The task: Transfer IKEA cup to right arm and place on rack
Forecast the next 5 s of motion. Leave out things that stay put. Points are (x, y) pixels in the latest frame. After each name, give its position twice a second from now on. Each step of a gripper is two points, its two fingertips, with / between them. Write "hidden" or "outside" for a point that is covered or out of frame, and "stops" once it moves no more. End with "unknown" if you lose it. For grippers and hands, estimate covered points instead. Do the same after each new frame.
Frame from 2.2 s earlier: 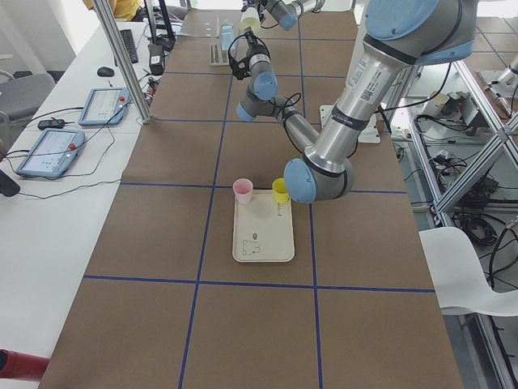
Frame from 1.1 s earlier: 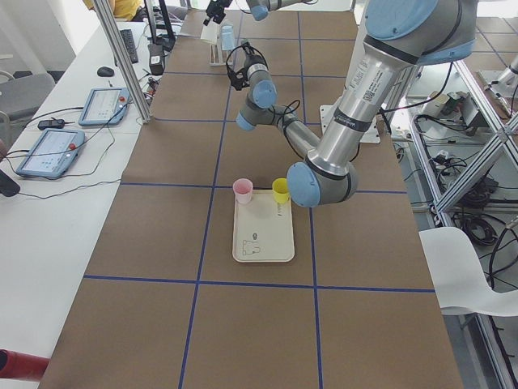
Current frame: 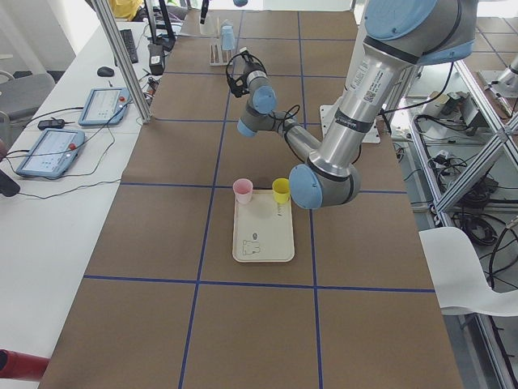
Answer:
white cup: (206, 27) (206, 28) (208, 30) (210, 33) (211, 37) (210, 41) stops
robot's left gripper: (250, 61)/(245, 50) (248, 61)/(243, 50) (248, 61)/(243, 50) (248, 61)/(243, 50) (248, 61)/(243, 50) (246, 64)/(242, 53) (241, 106)/(240, 93) (241, 155)/(241, 143) (257, 177)/(256, 166) (275, 191)/(275, 179) (282, 196)/(282, 186)
robot's right gripper: (203, 25)/(203, 20) (203, 26)/(204, 21) (205, 29)/(206, 24) (207, 33)/(208, 28) (208, 36)/(209, 31) (207, 37)/(209, 29) (207, 32)/(208, 25) (211, 29)/(212, 23) stops

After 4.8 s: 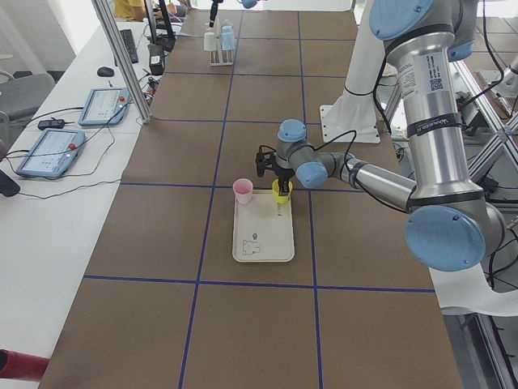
yellow cup: (282, 190) (281, 191) (281, 191) (274, 178) (265, 160) (258, 134) (256, 80) (253, 51) (250, 43) (246, 35) (250, 31)
robot's left gripper: (281, 195)/(281, 184) (283, 198)/(282, 187) (285, 200)/(285, 191) (285, 197)/(285, 196) (275, 189)/(275, 188) (258, 140)/(258, 140) (257, 84)/(257, 83) (253, 55)/(253, 54) (247, 43)/(247, 42) (252, 40)/(251, 40) (256, 32)/(255, 31)
robot's right gripper: (212, 28)/(213, 23) (213, 28)/(214, 23) (214, 28)/(215, 23) (216, 28)/(217, 23) (216, 28)/(217, 23) (216, 29)/(220, 26) (222, 31)/(228, 33) (227, 21)/(236, 32) (238, 13)/(247, 28) (244, 5)/(254, 23) (247, 5)/(257, 25)

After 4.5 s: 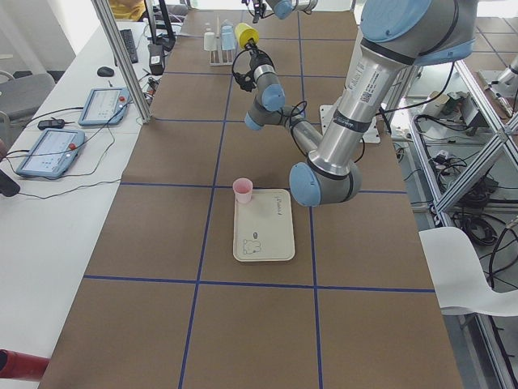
yellow cup: (246, 35) (250, 31) (253, 27) (256, 24) (256, 24) (256, 24) (254, 22) (247, 18) (240, 14) (220, 19) (207, 19)
robot's left gripper: (252, 41)/(251, 40) (255, 32)/(255, 31) (260, 30)/(259, 30) (261, 29)/(261, 29) (262, 28)/(262, 28) (262, 28)/(261, 27) (265, 30)/(258, 24) (268, 37)/(254, 24) (266, 40)/(253, 27) (264, 45)/(251, 31) (261, 49)/(250, 34)
robot's right gripper: (244, 5)/(254, 23) (247, 5)/(257, 25) (248, 8)/(259, 28) (248, 10)/(259, 30) (248, 12)/(259, 31) (249, 16)/(257, 30) (249, 15)/(257, 29) (246, 11)/(253, 25) (232, 6)/(240, 19) (210, 16)/(216, 22) (195, 15)/(198, 12)

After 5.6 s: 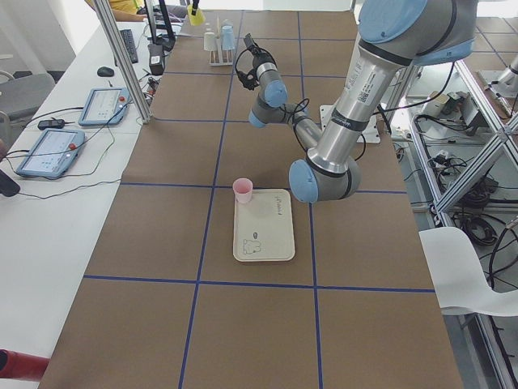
yellow cup: (196, 15) (200, 18) (203, 20) (204, 22) (206, 25) (207, 27) (209, 29) (210, 32) stops
robot's left gripper: (261, 52)/(249, 36) (260, 53)/(249, 38) (260, 53)/(248, 38) (260, 54)/(248, 39) (260, 54)/(248, 39) (260, 54)/(248, 39) (260, 53)/(248, 38) (260, 53)/(248, 37) (260, 53)/(248, 38) (259, 52)/(248, 37) (251, 59)/(243, 41)
robot's right gripper: (196, 17)/(196, 12) (200, 20)/(200, 15) (201, 21)/(201, 16) (203, 24)/(204, 19) (205, 27)/(206, 22) (206, 28)/(206, 23) (207, 30)/(207, 25) (209, 33)/(209, 28) (209, 35)/(210, 29) (208, 34)/(208, 26) (204, 25)/(205, 19)

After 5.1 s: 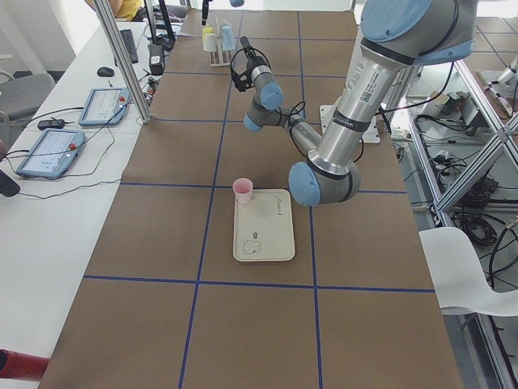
pink cup: (243, 190) (243, 190) (243, 190) (242, 190) (242, 190) (243, 188) (244, 182) (246, 177) (242, 141) (239, 98) (244, 68)
robot's left gripper: (249, 62)/(243, 44) (233, 107)/(233, 85) (212, 161)/(217, 139) (209, 198)/(213, 179) (233, 202)/(236, 184) (246, 207)/(248, 188) (247, 203)/(249, 192) (250, 186)/(250, 186) (241, 155)/(241, 154) (244, 100)/(244, 99) (252, 67)/(252, 67)
robot's right gripper: (204, 24)/(205, 18) (212, 22)/(214, 17) (219, 27)/(222, 22) (221, 31)/(224, 26) (220, 31)/(223, 26) (221, 31)/(223, 26) (220, 31)/(223, 26) (220, 30)/(222, 25) (218, 28)/(221, 24) (225, 24)/(230, 24) (231, 17)/(238, 23)

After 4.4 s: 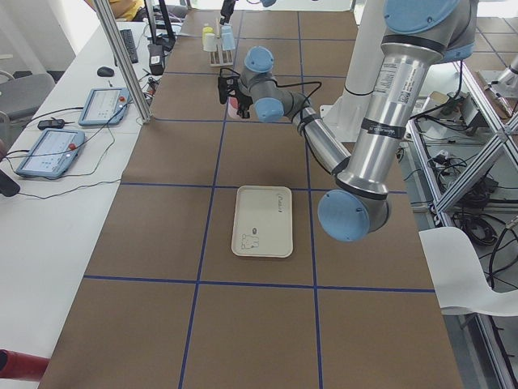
pink cup: (237, 107) (242, 77) (247, 46) (248, 33) (248, 24) (248, 16) (250, 14) (251, 12) stops
robot's left gripper: (240, 114)/(240, 113) (250, 73)/(250, 73) (254, 52)/(253, 52) (252, 41)/(252, 40) (254, 30)/(254, 30) (253, 25)/(253, 24) (254, 22)/(254, 21) (255, 20)/(254, 19) stops
robot's right gripper: (222, 26)/(227, 24) (229, 19)/(235, 23) (235, 15)/(244, 24) (239, 8)/(248, 23) (240, 1)/(250, 20) outside/(250, 17) stops

